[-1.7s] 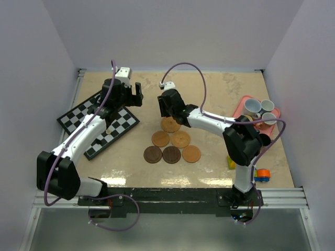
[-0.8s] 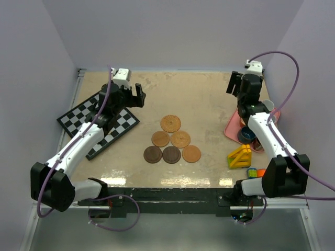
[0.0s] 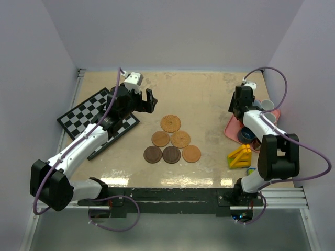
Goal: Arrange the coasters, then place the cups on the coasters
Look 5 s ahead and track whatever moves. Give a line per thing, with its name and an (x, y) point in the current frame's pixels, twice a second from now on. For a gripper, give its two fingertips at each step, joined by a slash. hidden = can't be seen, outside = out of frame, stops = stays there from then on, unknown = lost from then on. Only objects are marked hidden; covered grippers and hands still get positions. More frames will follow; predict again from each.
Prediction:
small orange cup: (246, 121) (245, 121) (242, 120) hidden hidden (170, 120) stops
robot's left gripper: (141, 95)/(157, 100) (141, 96)/(157, 100) (141, 96)/(157, 100) (141, 96)/(157, 100) (136, 94)/(153, 98) (122, 89)/(141, 91) (117, 88)/(136, 89) stops
robot's right gripper: (235, 108)/(244, 110) (236, 119)/(243, 121) (238, 119)/(238, 119) (219, 108)/(219, 108) (186, 103)/(187, 103) (170, 120)/(170, 120) (166, 122)/(166, 122) (166, 124)/(167, 121) (164, 125)/(170, 113) (162, 109)/(175, 105) (171, 118)/(181, 119)

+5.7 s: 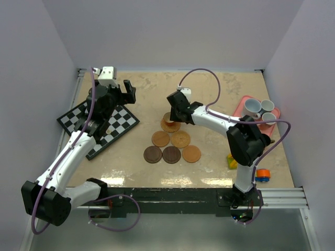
robot's right gripper: (174, 117)/(180, 118) (177, 117)/(177, 117) (176, 111)/(176, 111) (174, 111)/(174, 111) (174, 115)/(174, 115) (175, 115)/(175, 115) (175, 115)/(176, 114) (172, 116)/(179, 112) (175, 104)/(188, 98) (209, 95)/(224, 95) (230, 111)/(243, 117)

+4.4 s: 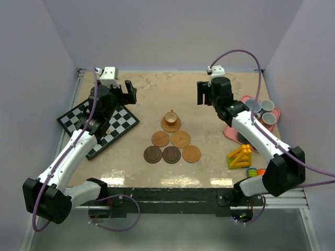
dark blue mug: (247, 135) (247, 135) (246, 136) (245, 135) (242, 132) (237, 126) (208, 114) (172, 121) (157, 132) stops
robot's left gripper: (117, 88)/(136, 89) (118, 89)/(137, 90) (120, 89)/(139, 91) (121, 90)/(139, 91) (121, 90)/(139, 91) (121, 90)/(139, 91) (122, 90)/(140, 91) (109, 90)/(128, 90) (103, 91)/(121, 89) stops
robot's right gripper: (200, 95)/(215, 93) (229, 106)/(243, 112) (237, 120)/(249, 127) (238, 129)/(238, 129) (235, 128)/(235, 128) (231, 121)/(231, 121) (200, 109)/(200, 109) (159, 123)/(159, 123) (149, 135)/(150, 135) stops

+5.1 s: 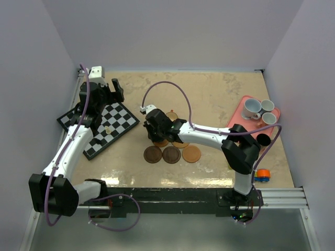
robot's right gripper: (150, 136)/(150, 136) (152, 138)/(152, 138) (152, 138)/(153, 138) (152, 138)/(153, 138) (152, 138)/(153, 137) (152, 138)/(156, 136) (145, 134)/(155, 127) (155, 117)/(165, 114) (161, 122)/(162, 121) (165, 122)/(165, 122) (167, 122)/(167, 122)

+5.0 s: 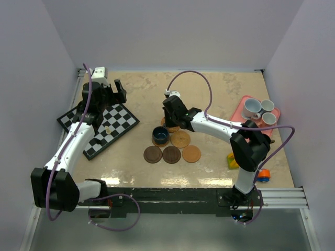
robot's left gripper: (107, 93)/(125, 91) (107, 93)/(125, 91) (107, 93)/(125, 91) (107, 93)/(125, 91) (108, 93)/(125, 91) (108, 93)/(125, 91) (108, 93)/(125, 91) (108, 93)/(125, 91) (108, 93)/(126, 92) (112, 93)/(129, 92) (115, 92)/(132, 92)
robot's right gripper: (167, 122)/(167, 122) (167, 124)/(167, 124) (168, 125)/(168, 125) (167, 125)/(167, 125) (166, 124)/(166, 124) (164, 123)/(164, 123) (163, 123)/(163, 123) (163, 121)/(163, 121) (176, 104)/(179, 104) (239, 107)/(255, 116) (251, 119)/(264, 131)

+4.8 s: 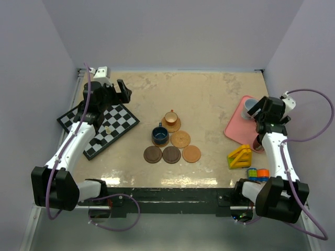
dark brown cup: (262, 142) (263, 142) (263, 141) (261, 141) (260, 140) (257, 136) (254, 131) (239, 119) (226, 110) (200, 120) (185, 130)
robot's right gripper: (255, 111)/(269, 124) (250, 124)/(260, 134) (257, 115)/(269, 128) (256, 121)/(267, 133) (251, 128)/(259, 136) (254, 129)/(254, 129) (252, 127)/(253, 127) (246, 120)/(246, 120) (222, 108)/(222, 108) (194, 119)/(194, 119) (180, 132)/(181, 132)

